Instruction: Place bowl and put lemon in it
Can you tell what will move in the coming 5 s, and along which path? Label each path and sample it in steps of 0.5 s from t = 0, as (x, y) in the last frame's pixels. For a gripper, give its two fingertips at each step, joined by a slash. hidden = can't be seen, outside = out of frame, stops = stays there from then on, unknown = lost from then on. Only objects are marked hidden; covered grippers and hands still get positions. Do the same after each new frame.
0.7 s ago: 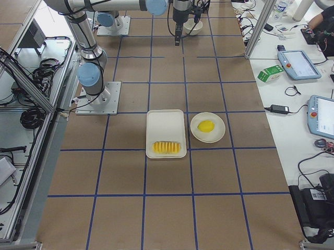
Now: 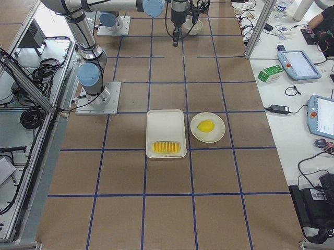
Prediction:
white bowl: (193, 28) hidden hidden hidden hidden (194, 27) (191, 35) (187, 43) (185, 48) stops
yellow lemon: (206, 126) (206, 126) (206, 126) (206, 126) (206, 126) (206, 126) (206, 125) (207, 125) (208, 123) (206, 100) (203, 72)
left gripper: outside outside (195, 22)/(195, 20) (195, 23)/(195, 21) (195, 23)/(195, 21) (194, 24)/(194, 22) (190, 31)/(190, 30) (186, 39)/(186, 38) (184, 45)/(184, 43) outside outside
right gripper: (175, 46)/(176, 43) (187, 66)/(187, 62) (198, 86)/(198, 81) (204, 100)/(203, 95) (207, 113)/(206, 108) (211, 125)/(210, 119) (210, 126)/(209, 121) (210, 128)/(209, 122) (210, 127)/(209, 121) (208, 103)/(208, 97) (205, 75)/(205, 69)

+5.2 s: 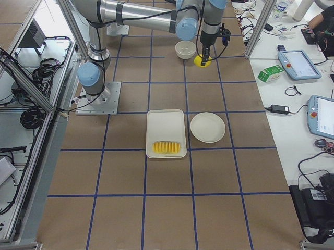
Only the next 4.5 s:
yellow lemon: (202, 61) (196, 50) (191, 39) (187, 41) (187, 45) (186, 50) stops
right gripper: (204, 65)/(204, 59) (197, 53)/(198, 47) (191, 43)/(192, 37) (188, 44)/(188, 39) (187, 48)/(188, 43) (187, 52)/(187, 47) (188, 51)/(188, 46) (190, 49)/(190, 44) (187, 48)/(187, 44) (182, 47)/(182, 44)

